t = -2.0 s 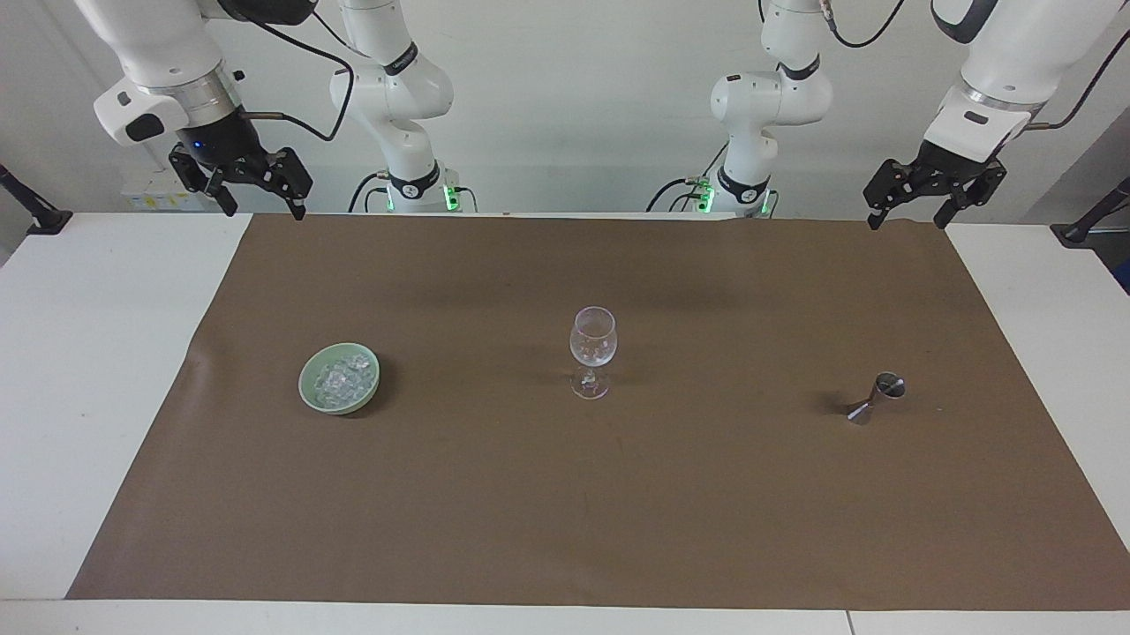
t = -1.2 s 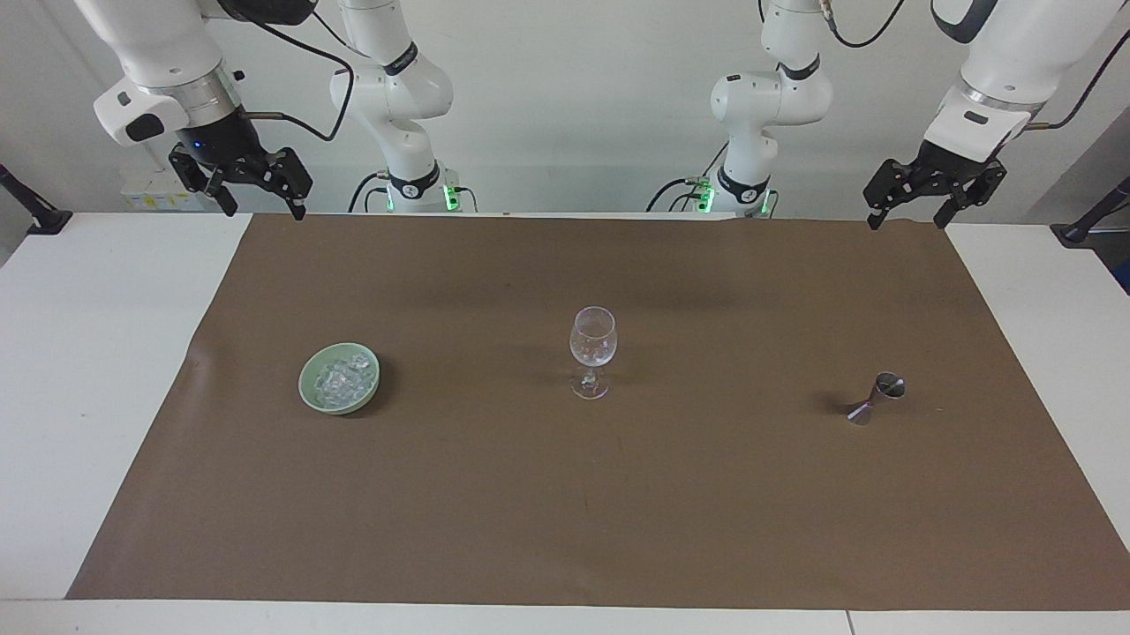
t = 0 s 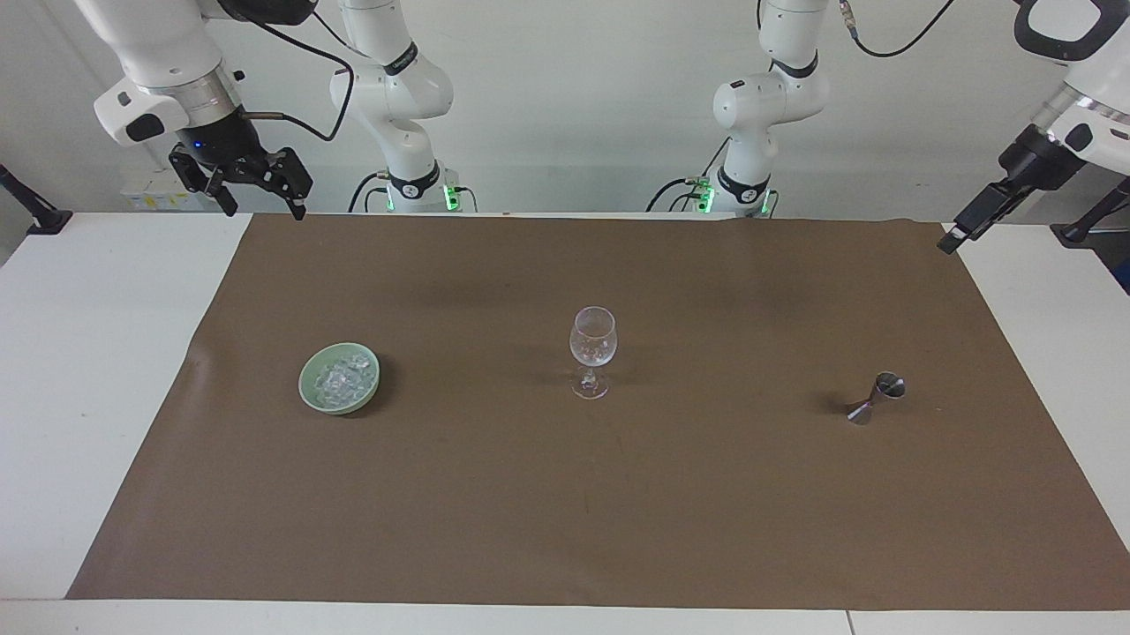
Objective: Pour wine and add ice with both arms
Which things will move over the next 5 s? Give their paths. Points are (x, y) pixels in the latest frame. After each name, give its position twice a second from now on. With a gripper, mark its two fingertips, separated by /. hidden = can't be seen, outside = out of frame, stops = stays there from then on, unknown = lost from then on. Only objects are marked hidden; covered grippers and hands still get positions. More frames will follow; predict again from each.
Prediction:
robot's left gripper: (945, 248)/(969, 236) (967, 279)/(967, 262) (1002, 316)/(975, 296) (1034, 349)/(985, 323) (1028, 366)/(969, 337) (1017, 364)/(956, 336) (989, 365)/(932, 336) (965, 370)/(912, 339) (946, 375)/(897, 343) (934, 386)/(887, 353) (926, 393)/(879, 361)

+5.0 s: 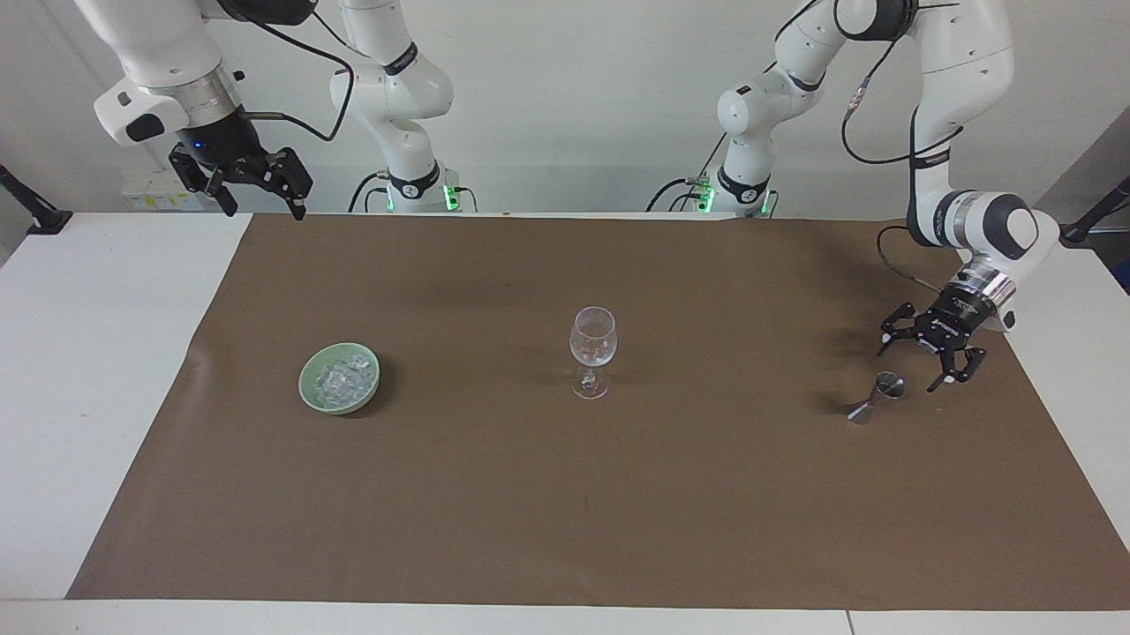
robot's left gripper: (927, 392)/(880, 360) (914, 401)/(868, 369) (908, 406)/(863, 374) (902, 410)/(857, 378) (898, 412)/(852, 381) (896, 414)/(851, 383) (895, 417)/(849, 385) (893, 418)/(850, 388) (891, 417)/(851, 390) (885, 415)/(858, 396) (886, 414)/(859, 396)

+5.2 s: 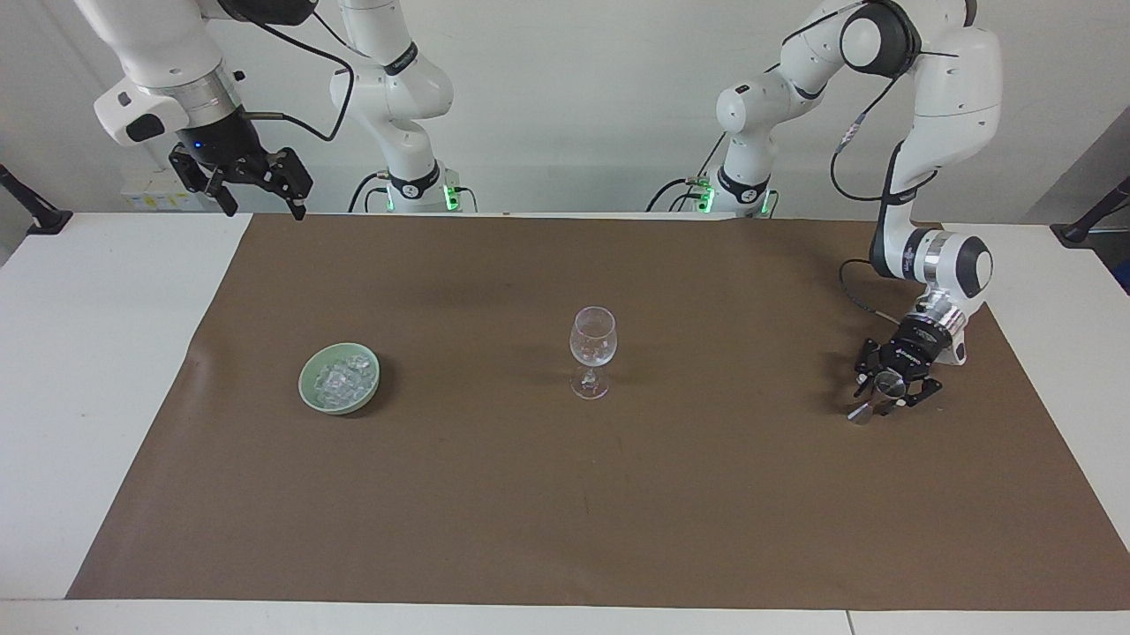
metal jigger: (876, 399) (876, 399) (876, 399) (876, 399) (876, 399) (876, 399) (878, 399) (878, 399) (880, 402) (874, 402) (828, 399)
robot's left gripper: (886, 414)/(859, 396) (884, 413)/(862, 398) (885, 413)/(864, 399) (883, 413)/(863, 400) (880, 412)/(865, 401) (879, 411)/(866, 403) (878, 410)/(867, 403) (881, 411)/(870, 404) (882, 415)/(871, 408) (857, 417)/(845, 409) (806, 410)/(794, 403)

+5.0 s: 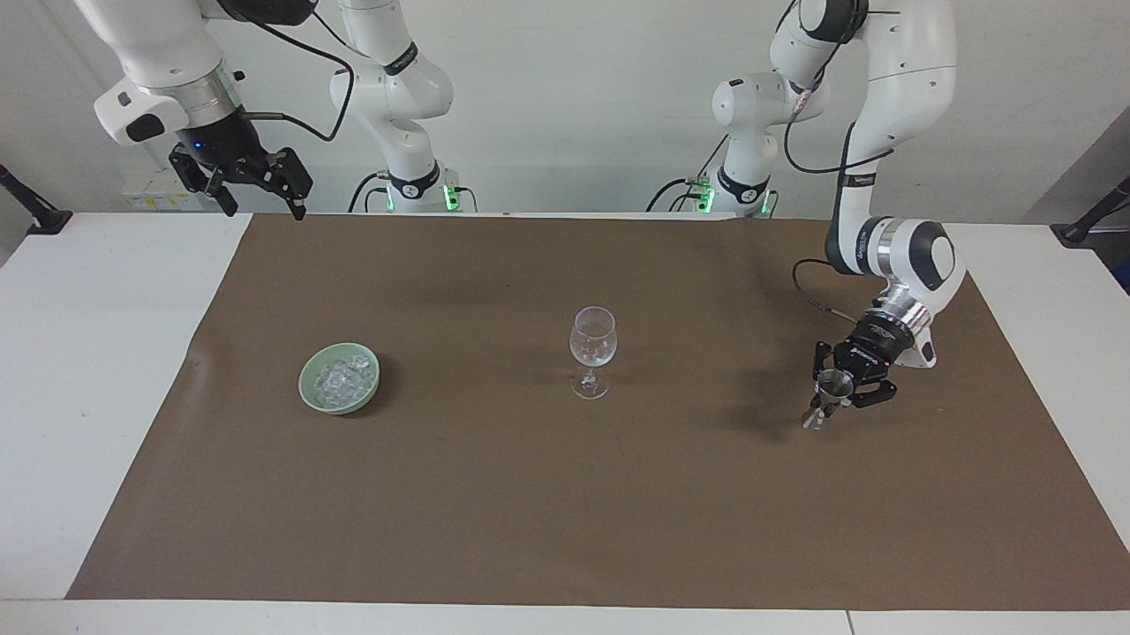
metal jigger: (825, 399) (732, 376) (708, 365) (691, 357) (671, 348) (655, 340) (650, 337) (644, 331) stops
robot's left gripper: (802, 409)/(790, 402) (736, 392)/(725, 384) (709, 379)/(698, 372) (691, 371)/(680, 364) (675, 362)/(665, 356) (660, 355)/(650, 349) (652, 349)/(643, 344) stops

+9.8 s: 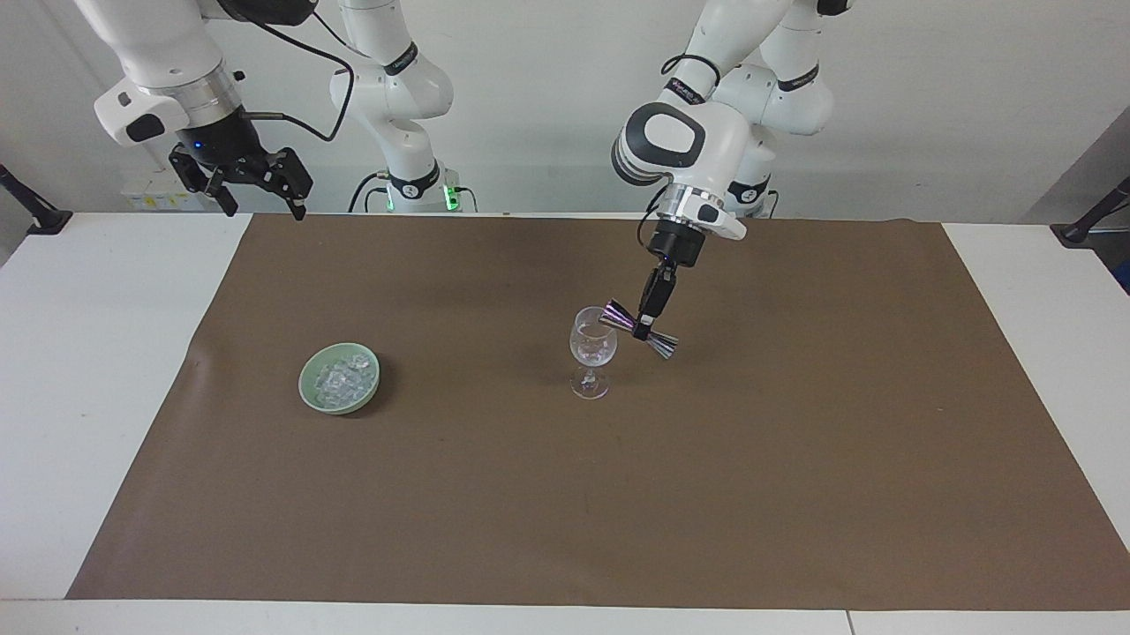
metal jigger: (639, 330) (639, 328) (637, 328) (637, 328) (635, 327) (633, 325) (627, 323) (624, 323) (626, 324) (660, 336) (735, 355)
robot's left gripper: (640, 339)/(639, 338) (641, 338)/(641, 337) (638, 337)/(638, 337) (639, 338)/(640, 338) (637, 336)/(638, 337) (633, 335)/(636, 336) (626, 332)/(630, 333) (625, 331)/(630, 333) (625, 332)/(630, 333) (679, 350)/(679, 351) (777, 374)/(771, 374)
robot's right gripper: (234, 211)/(298, 215) (234, 211)/(298, 215) (234, 211)/(298, 215) (234, 211)/(298, 215) (234, 211)/(298, 215) (239, 212)/(303, 215) (237, 215)/(301, 218) (242, 219)/(305, 222) (242, 222)/(306, 225) (248, 233)/(312, 235) (260, 288)/(324, 280)

